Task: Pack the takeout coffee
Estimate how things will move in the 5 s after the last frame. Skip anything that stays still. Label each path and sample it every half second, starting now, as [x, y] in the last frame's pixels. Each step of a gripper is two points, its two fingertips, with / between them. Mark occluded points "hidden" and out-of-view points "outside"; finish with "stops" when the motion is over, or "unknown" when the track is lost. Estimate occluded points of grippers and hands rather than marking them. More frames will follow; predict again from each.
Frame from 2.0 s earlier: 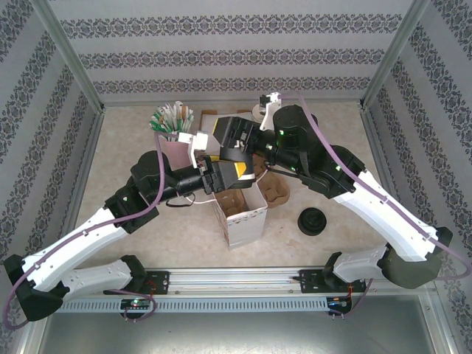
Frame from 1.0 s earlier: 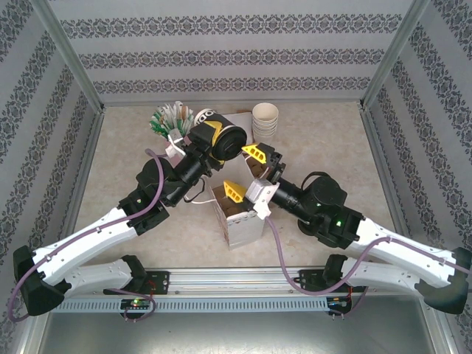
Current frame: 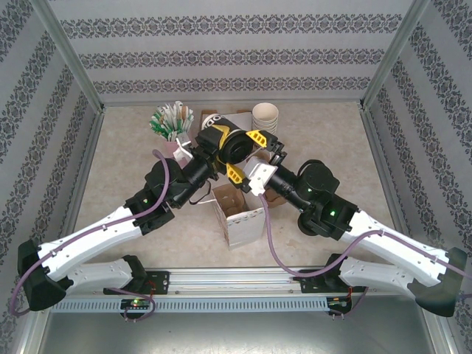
black lidded coffee cup: [226, 139] [225, 136] [233, 140] [240, 145] [238, 158] [233, 172] [230, 184] [230, 190] [231, 195] stops
robot's left gripper: [233, 145]/[228, 130] [232, 143]/[227, 127] [230, 151]/[224, 128] [166, 149]/[182, 143] [167, 141]/[188, 139] [195, 147]/[207, 144] [202, 159]/[209, 156] [205, 169]/[210, 167] [204, 173]/[207, 172] [190, 163]/[197, 161] [190, 154]/[198, 150]
robot's right gripper: [229, 162]/[247, 134] [229, 158]/[244, 134] [236, 157]/[251, 136] [245, 152]/[263, 135] [231, 172]/[250, 159] [219, 173]/[238, 162] [222, 175]/[240, 166] [221, 181]/[238, 172] [222, 184]/[240, 176] stops

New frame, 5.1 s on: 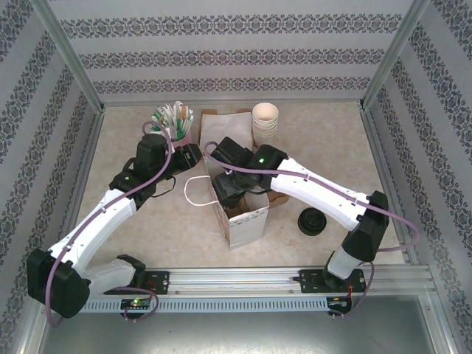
robot's left gripper: [192, 154]/[200, 150] [193, 154]/[201, 151] [192, 153]/[200, 151] [189, 152]/[197, 149] [188, 153]/[196, 151] [187, 154]/[195, 151] [187, 155]/[195, 153] [187, 158]/[194, 156] [181, 160]/[189, 157] [178, 162]/[186, 160] [169, 159]/[179, 157]

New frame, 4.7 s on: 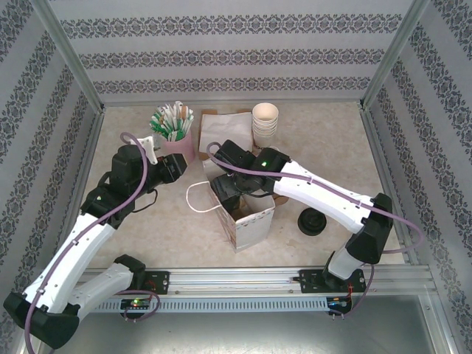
robot's left gripper: [175, 161]/[185, 159] [164, 155]/[175, 154] [174, 127]/[181, 128] [183, 119]/[191, 120] [180, 113]/[188, 114] [182, 107]/[188, 109] [177, 110]/[184, 112] [176, 111]/[183, 113] [177, 113]/[183, 115] [178, 114]/[178, 114] [167, 96]/[167, 96]
robot's right gripper: [220, 190]/[242, 182] [224, 179]/[245, 171] [252, 161]/[270, 153] [254, 180]/[267, 173] [257, 188]/[269, 181] stops

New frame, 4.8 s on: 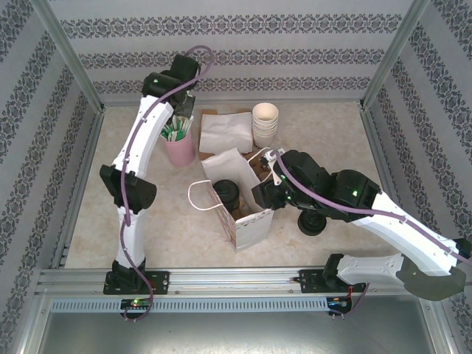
brown wrapped straw: [178, 118] [190, 133] [201, 148] [224, 181] [238, 199] [241, 203] stops
robot's left gripper: [175, 107]/[175, 107] [167, 93]/[168, 93] [189, 134]/[189, 134] [209, 168]/[210, 168] [236, 174]/[245, 184] [193, 145]/[207, 152] [168, 166]/[183, 168] [166, 176]/[180, 177] [165, 181]/[179, 181] stops
robot's right gripper: [255, 191]/[268, 184] [258, 184]/[271, 178] [285, 172]/[300, 168] [286, 171]/[301, 167] [287, 169]/[304, 164] [276, 126]/[293, 123] [231, 110]/[244, 105] [222, 115]/[233, 110] [219, 131]/[230, 127] [216, 137]/[229, 133] [213, 145]/[227, 141]

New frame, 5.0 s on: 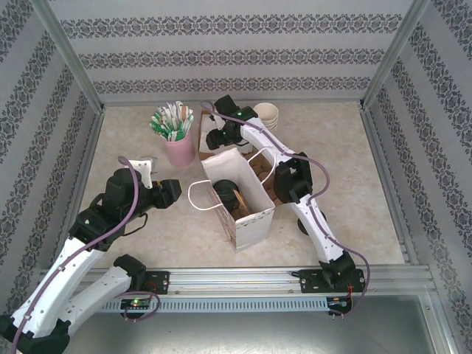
white napkin: [226, 133] [225, 133] [225, 133] [225, 133] [225, 133] [225, 134] [225, 132] [223, 77] [227, 108] [230, 138] [234, 164]
robot's left gripper: [165, 183]/[179, 183] [166, 183]/[179, 183] [166, 183]/[179, 182] [166, 184]/[179, 183] [166, 186]/[179, 185] [166, 186]/[179, 185] [166, 186]/[179, 185] [165, 182]/[177, 181] [172, 180]/[184, 180] [182, 176]/[194, 175] [185, 173]/[198, 171]
robot's right gripper: [213, 145]/[227, 141] [218, 145]/[227, 142] [221, 134]/[222, 134] [215, 127]/[225, 124] [219, 136]/[228, 135] [224, 135]/[224, 135] [223, 122]/[223, 122] [229, 71]/[230, 71] [232, 112]/[233, 111] [228, 152]/[228, 152] [226, 179]/[227, 178]

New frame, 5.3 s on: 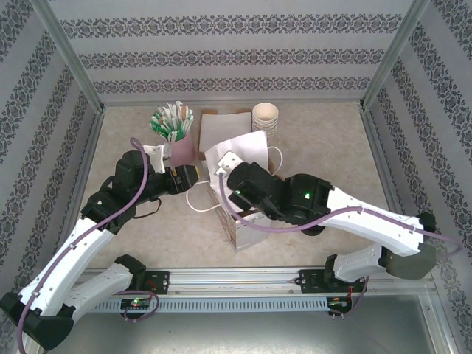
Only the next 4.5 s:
white napkin: [238, 170] [237, 182] [239, 190] stops
robot's left gripper: [186, 173]/[198, 171] [186, 173]/[199, 172] [186, 173]/[199, 172] [183, 171]/[197, 170] [137, 164]/[166, 164] [121, 179]/[151, 173] [121, 184]/[148, 178] [134, 173]/[160, 171] [134, 164]/[159, 162] [134, 164]/[160, 163]
robot's right gripper: [235, 178]/[236, 178] [236, 195]/[236, 195] [234, 204]/[238, 200] [228, 187]/[244, 176] [276, 167]/[309, 153] [319, 163]/[351, 165] [321, 168]/[347, 174] [313, 164]/[339, 167] [309, 161]/[334, 163] [306, 161]/[332, 162]

